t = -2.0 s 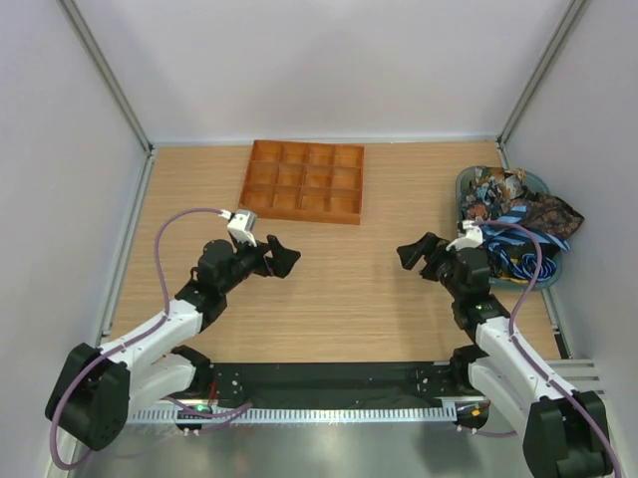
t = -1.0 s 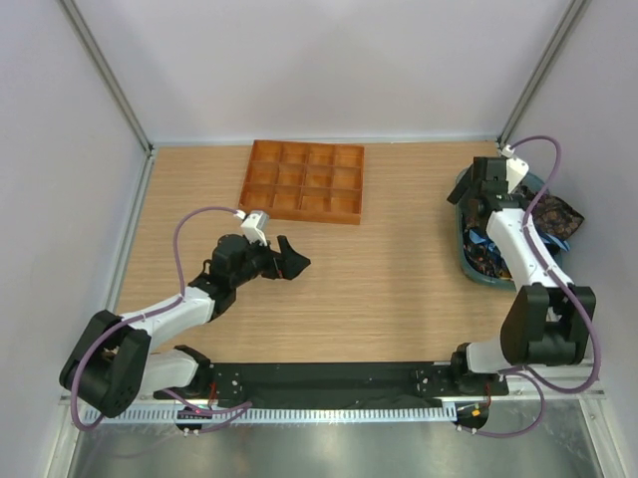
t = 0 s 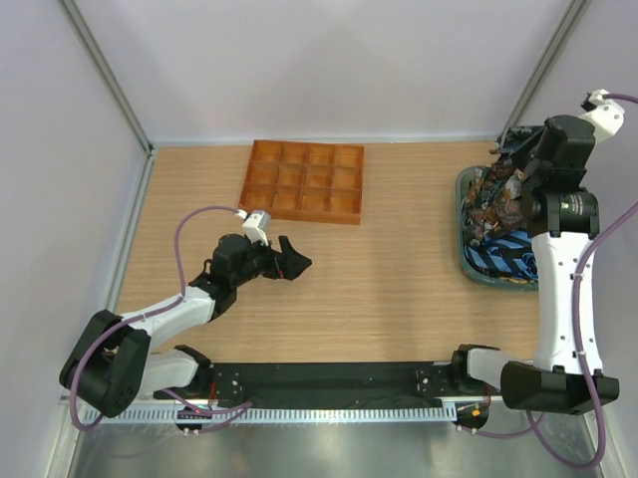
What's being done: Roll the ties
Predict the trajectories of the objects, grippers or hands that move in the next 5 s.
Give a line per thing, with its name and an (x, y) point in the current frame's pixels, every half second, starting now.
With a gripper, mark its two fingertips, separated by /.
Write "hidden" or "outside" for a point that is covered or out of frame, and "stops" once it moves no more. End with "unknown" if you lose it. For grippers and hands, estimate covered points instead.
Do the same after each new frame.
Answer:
dark floral tie: (495, 181) (443, 140) (439, 114) (426, 158) (424, 155) (423, 159) (429, 137) (434, 124) (415, 186) (405, 222) (390, 245)
robot's left gripper: (286, 255)/(310, 260) (286, 255)/(311, 259) (286, 239)/(309, 251) (300, 230)/(322, 251) (366, 181)/(394, 211) (397, 175)/(422, 203) (415, 205)/(431, 228) (410, 232)/(417, 241) (398, 270)/(398, 270) (371, 320)/(372, 320) (356, 326)/(356, 326)
robot's right gripper: (528, 143)/(529, 144) (458, 106)/(459, 106) (482, 87)/(482, 87) (450, 125)/(450, 126) (449, 132)/(449, 132) (450, 123)/(450, 123) (466, 98)/(466, 99) (469, 86)/(469, 87) (460, 120)/(460, 120) (444, 163)/(446, 168) (445, 126)/(460, 148)

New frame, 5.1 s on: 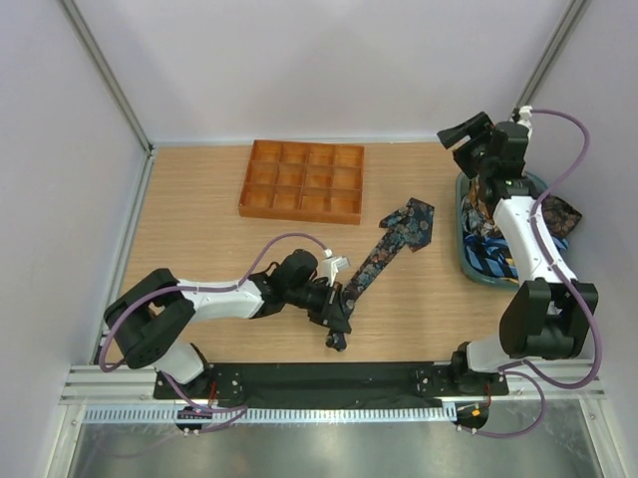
dark floral tie: (387, 250) (375, 260) (369, 263) (369, 262) (366, 264) (368, 259) (366, 259) (362, 258) (361, 254) (365, 247) (362, 248)
robot's left gripper: (351, 329)/(351, 330) (342, 334)/(342, 334) (336, 336)/(336, 336) (334, 339)/(334, 339) (331, 339)/(332, 339) (315, 349)/(315, 349) (316, 353)/(317, 353) (310, 336)/(310, 336) (305, 339)/(306, 339) (303, 338)/(304, 338) (293, 329)/(311, 329)
robot's right gripper: (439, 134)/(454, 153) (393, 220)/(414, 224) (402, 233)/(422, 234) (397, 224)/(418, 226) (400, 223)/(413, 223) (420, 182)/(427, 183) (416, 179)/(435, 182) (396, 223)/(428, 232) (390, 215)/(416, 232) (406, 166)/(429, 185) (395, 192)/(420, 203)

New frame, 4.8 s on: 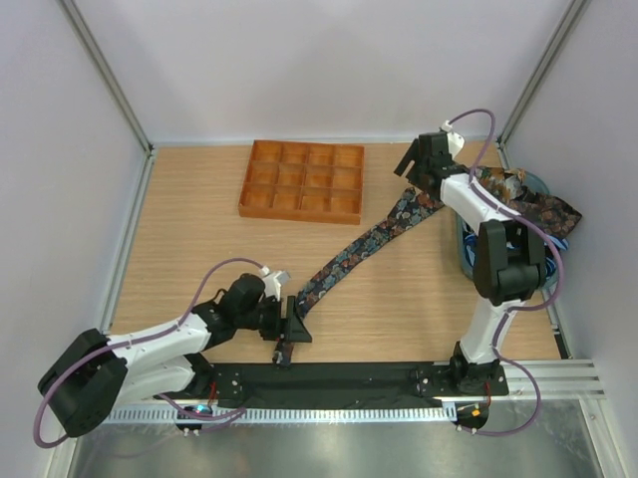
dark floral tie: (366, 245) (355, 253) (352, 255) (356, 249) (359, 242) (365, 233) (367, 230) (367, 230) (367, 230) (367, 230) (370, 226)
robot's left gripper: (295, 336)/(311, 337) (266, 305)/(295, 301) (253, 303)/(286, 300) (258, 284)/(291, 282) (259, 276)/(291, 272) (249, 275)/(281, 271) (231, 271)/(264, 263) (230, 270)/(263, 263) (209, 270)/(241, 258) (183, 278)/(209, 260) (183, 280)/(210, 261)
robot's right gripper: (401, 172)/(425, 186) (381, 213)/(408, 220) (383, 221)/(412, 232) (395, 198)/(411, 207) (387, 185)/(416, 193) (336, 278)/(357, 271) (310, 321)/(335, 311) (287, 298)/(321, 300) (289, 311)/(322, 320) (294, 316)/(312, 321) (294, 308)/(297, 309)

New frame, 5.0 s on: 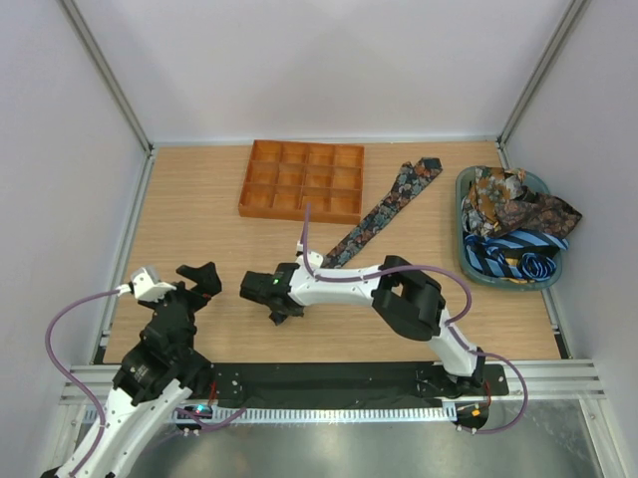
dark floral tie: (370, 225) (371, 225) (371, 225) (371, 225) (371, 225) (369, 227) (369, 227) (375, 222) (385, 214) (389, 210) (393, 207)
robot's left gripper: (183, 280)/(210, 261) (184, 280)/(212, 261) (186, 279)/(214, 261) (186, 279)/(215, 261) (187, 278)/(216, 261) (188, 277)/(217, 260) (189, 277)/(218, 260) (200, 274)/(232, 261) (251, 272)/(282, 277) (281, 275)/(305, 293) (288, 272)/(310, 290)
robot's right gripper: (291, 302)/(296, 304) (274, 284)/(301, 290) (285, 313)/(311, 304) (260, 326)/(279, 305) (262, 319)/(280, 297) (268, 323)/(278, 312) (265, 319)/(269, 315) (272, 306)/(273, 306) (289, 295)/(289, 295) (295, 285)/(295, 285) (300, 285)/(300, 285)

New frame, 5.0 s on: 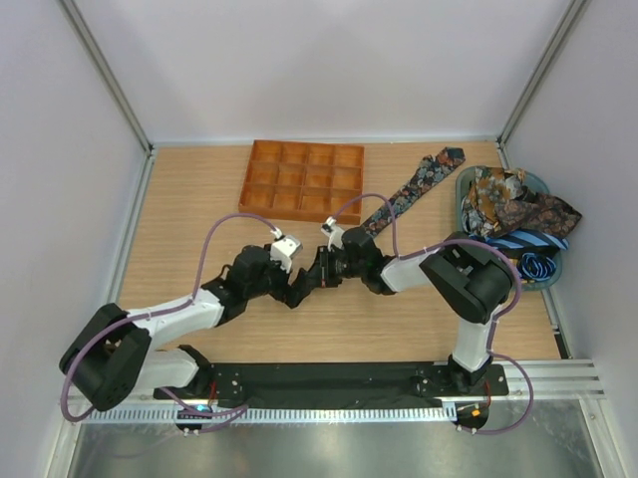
robot's left gripper: (288, 272)/(309, 290) (294, 275)/(313, 290) (301, 276)/(315, 289) (306, 282)/(313, 289) (308, 283)/(315, 290) (311, 283)/(317, 290) (311, 283)/(317, 290) (308, 279)/(321, 293) (304, 269)/(323, 288) (307, 274)/(322, 290) (317, 277)/(324, 285)
robot's right gripper: (300, 284)/(300, 284) (302, 281)/(303, 281) (307, 279)/(307, 279) (308, 279)/(311, 280) (311, 278)/(318, 279) (315, 276)/(321, 277) (319, 276)/(321, 276) stops

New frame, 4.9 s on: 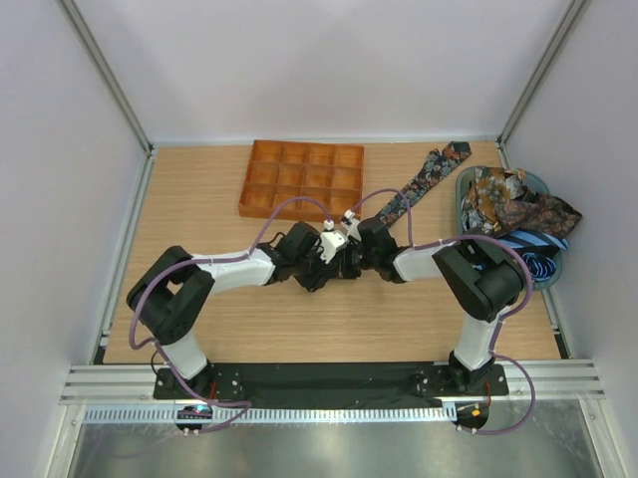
dark floral tie: (400, 203) (401, 203) (403, 202) (402, 203) (399, 206) (397, 208) (397, 208) (397, 208) (397, 208) (397, 208) (391, 214)
robot's left gripper: (317, 277)/(324, 285) (322, 279)/(326, 284) (325, 278)/(328, 283) (325, 279)/(329, 284) (319, 286)/(325, 291) (319, 289)/(324, 293) (319, 290)/(324, 294) (319, 291)/(324, 295) (319, 292)/(324, 296) (315, 287)/(328, 296) (323, 249)/(339, 261)
robot's right gripper: (320, 276)/(321, 276) (323, 274)/(326, 274) (338, 261)/(345, 262) (343, 293)/(352, 289) (311, 320)/(319, 309) (301, 309)/(304, 299) (309, 300)/(312, 290) (311, 297)/(313, 286) (314, 295)/(315, 288) (316, 295)/(317, 292) (309, 300)/(311, 296)

